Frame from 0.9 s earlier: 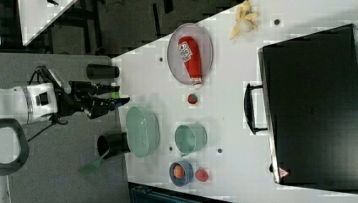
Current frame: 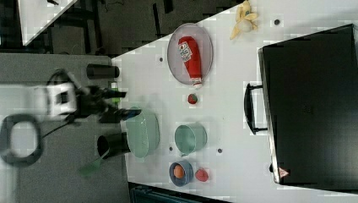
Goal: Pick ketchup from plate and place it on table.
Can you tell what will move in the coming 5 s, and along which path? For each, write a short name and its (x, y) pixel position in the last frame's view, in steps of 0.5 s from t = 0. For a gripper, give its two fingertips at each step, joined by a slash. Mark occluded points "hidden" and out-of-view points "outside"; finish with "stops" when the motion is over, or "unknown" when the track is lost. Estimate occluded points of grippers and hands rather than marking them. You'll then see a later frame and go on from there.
red ketchup bottle: (191, 60) (191, 60) (191, 60) (191, 60) (192, 60) (193, 59) (194, 57) (173, 63) (162, 74) (177, 98) (190, 114)
black two-finger gripper: (126, 94)/(141, 112) (164, 94)/(167, 100) (189, 87)/(184, 86) (193, 69)/(188, 68) (201, 63)/(196, 62) (206, 60)/(202, 59) (204, 56)/(201, 55) (184, 61)/(181, 60) (174, 73)/(170, 73) (189, 98)/(185, 98) (200, 113)/(195, 114)

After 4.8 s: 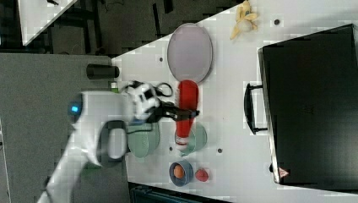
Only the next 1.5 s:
red ketchup bottle: (186, 112) (197, 117) (208, 121) (218, 125)
black two-finger gripper: (199, 113)/(194, 114) (201, 113)/(196, 114) (204, 112)/(199, 114) (207, 112)/(201, 114)

